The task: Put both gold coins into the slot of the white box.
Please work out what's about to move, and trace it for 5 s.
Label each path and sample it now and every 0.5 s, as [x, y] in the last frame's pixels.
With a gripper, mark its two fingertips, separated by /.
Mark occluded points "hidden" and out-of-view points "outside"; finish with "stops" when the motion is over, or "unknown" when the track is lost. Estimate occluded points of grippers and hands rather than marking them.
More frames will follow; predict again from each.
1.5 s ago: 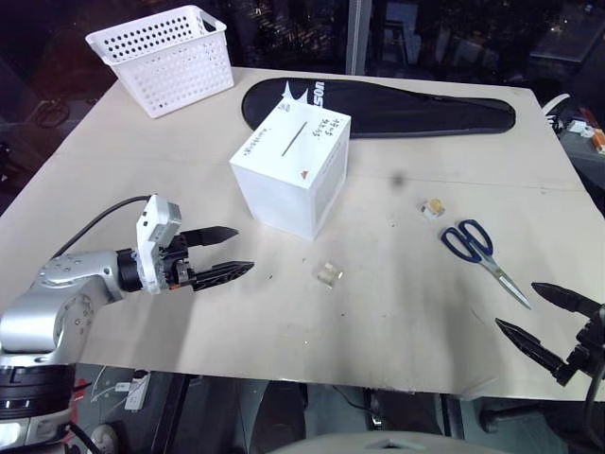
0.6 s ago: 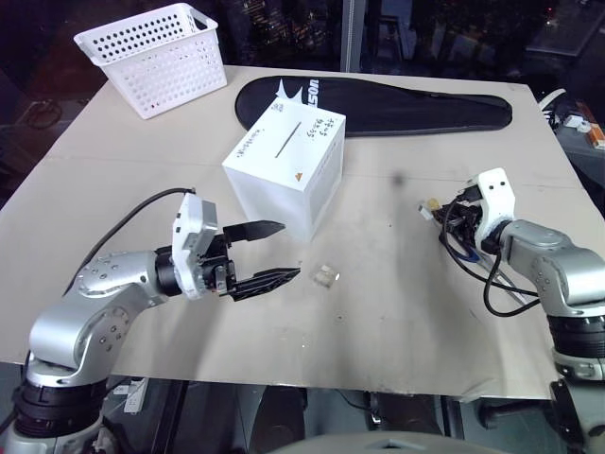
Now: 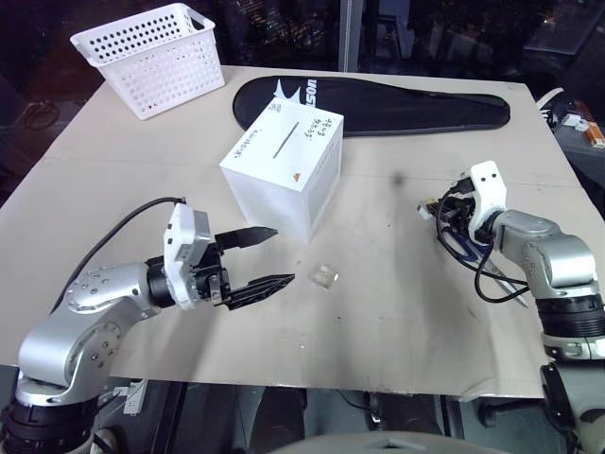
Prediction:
gold coin: [431, 204] [409, 207] [387, 209] [364, 218] [359, 215] [360, 219] [360, 221] [359, 221] [356, 204] [287, 101] [289, 132]
left gripper: [278, 232]/[295, 275] [308, 220]/[320, 252] [339, 208]/[345, 230] [356, 204]/[359, 221] [362, 204]/[365, 220] [360, 216]/[363, 224] [358, 216]/[360, 224] [356, 218]/[358, 225] [349, 202]/[353, 209] [285, 102]/[288, 107] [288, 131]/[290, 136]
right gripper: [432, 202]/[427, 207] [412, 204]/[408, 209] [391, 206]/[388, 212] [369, 215]/[366, 221] [365, 211]/[364, 218] [366, 214]/[364, 222] [365, 216]/[363, 223] [364, 216]/[362, 223] [379, 199]/[358, 243] [424, 178]/[400, 227] [435, 169]/[406, 219]

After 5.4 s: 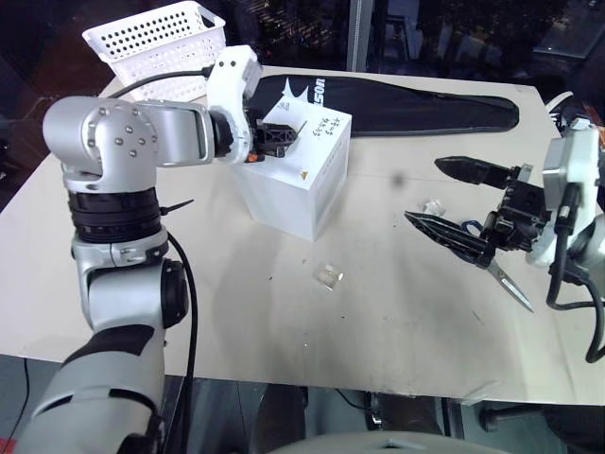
gold coin: [329, 273] [325, 274] [328, 273] [327, 274] [327, 272] [327, 265] [322, 251] [322, 245] [324, 246] [321, 244] [321, 239]
left gripper: [295, 132]/[297, 137] [273, 167]/[291, 186] [263, 249]/[270, 285] [260, 258]/[267, 296] [261, 262]/[267, 301] [265, 263]/[271, 302] [296, 250]/[298, 267] [312, 241]/[314, 253] [313, 236]/[315, 250] [317, 237]/[319, 248] [318, 236]/[320, 244]
right gripper: [435, 162]/[405, 213] [375, 212]/[354, 254] [334, 261]/[327, 275] [329, 267]/[324, 277] [328, 267]/[324, 274] [328, 262]/[324, 267] [325, 248]/[322, 254] [325, 241]/[322, 248] [327, 242]/[324, 248] [326, 241]/[323, 248] [323, 234]/[319, 247]

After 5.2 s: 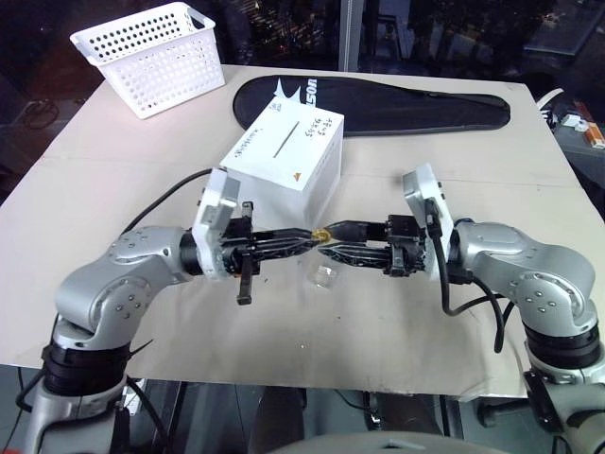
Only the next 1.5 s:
left gripper: [318, 235]/[320, 241] [307, 196]/[309, 202] [300, 165]/[303, 170] [294, 134]/[296, 139]
right gripper: [321, 230]/[317, 248] [356, 203]/[342, 243] [393, 180]/[371, 228] [429, 156]/[401, 213]

